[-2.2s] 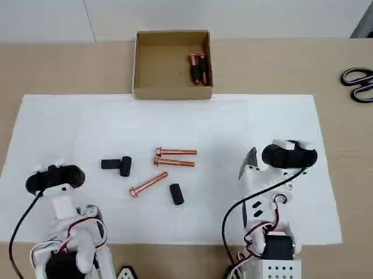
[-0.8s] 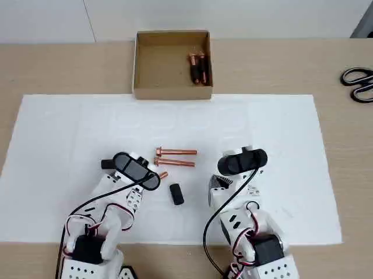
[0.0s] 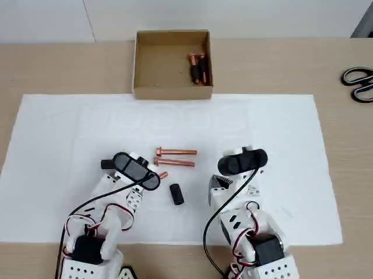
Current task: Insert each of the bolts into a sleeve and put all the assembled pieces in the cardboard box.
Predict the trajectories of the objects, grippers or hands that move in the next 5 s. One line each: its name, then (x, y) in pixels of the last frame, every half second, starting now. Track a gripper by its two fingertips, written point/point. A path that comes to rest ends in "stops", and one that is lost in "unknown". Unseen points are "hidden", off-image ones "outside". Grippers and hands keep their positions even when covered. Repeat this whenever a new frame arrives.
left gripper: (126, 173)/(131, 176) (126, 173)/(131, 176) (126, 173)/(131, 176) (126, 173)/(131, 176) (126, 173)/(131, 176) (126, 173)/(131, 176) (126, 173)/(131, 176) (126, 173)/(131, 176) (126, 173)/(131, 176) (126, 173)/(131, 176) (116, 166)/(127, 169)

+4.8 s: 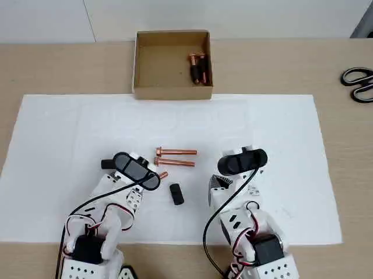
left gripper: (126, 173)/(131, 176) (101, 154)/(121, 160) (81, 134)/(98, 136) (83, 145)/(101, 145) (68, 142)/(87, 140) (75, 134)/(96, 131) (77, 138)/(97, 134) (79, 142)/(99, 138) stops
right gripper: (212, 175)/(217, 176) (212, 175)/(217, 176) (212, 175)/(217, 176) (212, 175)/(217, 176) (216, 176)/(221, 176) (217, 184)/(231, 178) (197, 184)/(214, 179) (178, 185)/(198, 180) (170, 187)/(190, 183) (169, 190)/(189, 186) (168, 194)/(187, 190)

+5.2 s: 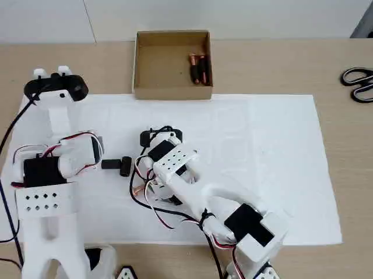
black sleeve: (175, 195) (185, 190) (211, 176) hidden (207, 132) (235, 140) (241, 149) (240, 158) (239, 161) stops
left gripper: (80, 143)/(100, 139) (80, 143)/(100, 139) (80, 143)/(100, 139) (80, 145)/(100, 142) (108, 137)/(128, 135) (125, 140)/(146, 138) (138, 144)/(154, 137) (149, 147)/(160, 134) (153, 150)/(163, 135) (154, 152)/(164, 137) (156, 155)/(165, 140)
right gripper: (167, 195)/(186, 191) (179, 189)/(189, 186) (202, 170)/(212, 167) (191, 151)/(203, 149) (194, 135)/(209, 135) (225, 137)/(238, 141) (231, 145)/(244, 149) (230, 154)/(243, 158) (229, 157)/(242, 161) stops

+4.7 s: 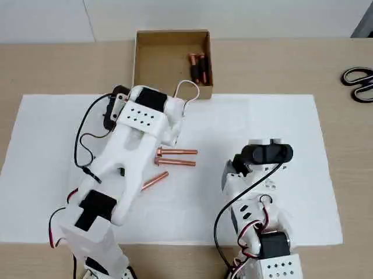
black sleeve: (238, 163) (238, 163) (237, 167) (237, 167) (237, 167) (237, 167) hidden (218, 137) (219, 132) (202, 141) (198, 141)
copper bolt: (176, 152) (176, 152) (176, 152) (175, 150) (176, 143) (180, 118) (187, 102) (170, 93) (173, 91) (177, 108) (186, 115)
left gripper: (155, 153)/(165, 138) (157, 156)/(166, 142) (162, 158)/(170, 143) (163, 153)/(168, 143) (164, 143)/(166, 137) (168, 116)/(171, 111) (176, 94)/(181, 91) (162, 82)/(172, 79) (162, 83)/(176, 82) (165, 97)/(182, 97) (174, 104)/(192, 104)
right gripper: (229, 160)/(241, 163) (229, 160)/(241, 163) (228, 165)/(241, 167) (228, 165)/(241, 167) (228, 165)/(241, 167) (226, 165)/(238, 166) (211, 164)/(223, 161) (209, 140)/(223, 134) (210, 129)/(226, 123) (193, 140)/(207, 132) (189, 140)/(203, 131)

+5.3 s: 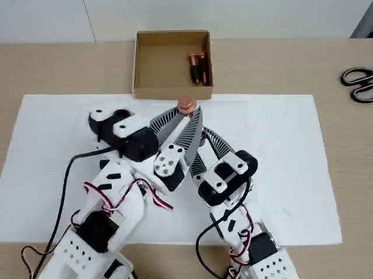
black sleeve: (198, 138) (199, 139) (200, 140) (201, 142) (202, 143) (201, 110) (200, 78) hidden hidden hidden hidden
copper bolt: (192, 118) (197, 134) (199, 136) (200, 138) (202, 140) hidden hidden hidden hidden hidden (182, 66)
left gripper: (180, 106)/(199, 107) (189, 124)/(205, 127) (162, 113)/(181, 116) (135, 102)/(157, 105) (108, 91)/(133, 94) (100, 107)/(114, 109) (91, 123)/(95, 123) stops
right gripper: (190, 138)/(204, 128) (191, 138)/(205, 128) (191, 138)/(206, 129) (192, 138)/(207, 129) (192, 138)/(209, 130) (193, 109)/(207, 103) (193, 80)/(205, 75) (183, 72)/(194, 68) (179, 70)/(191, 66) (178, 71)/(192, 65) (177, 66)/(196, 59)

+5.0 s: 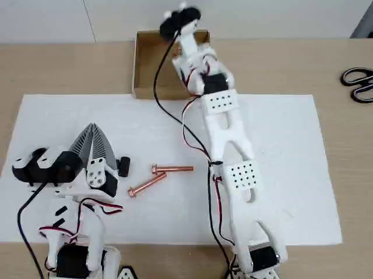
left gripper: (91, 123)/(95, 123) (91, 123)/(95, 123) (91, 123)/(95, 123) (91, 123)/(95, 123) (91, 123)/(95, 123) (91, 123)/(95, 123) (63, 139)/(67, 138) (69, 148)/(73, 148) (89, 138)/(93, 137) (108, 135)/(113, 134) (122, 149)/(126, 148)
right gripper: (177, 66)/(196, 59) (164, 59)/(189, 45) (229, 61)/(269, 37) (282, 77)/(319, 60) (221, 115)/(251, 105) (183, 164)/(201, 148) (149, 141)/(166, 128) (153, 136)/(173, 126) (205, 124)/(228, 121) (228, 119)/(257, 113) (241, 148)/(269, 144)

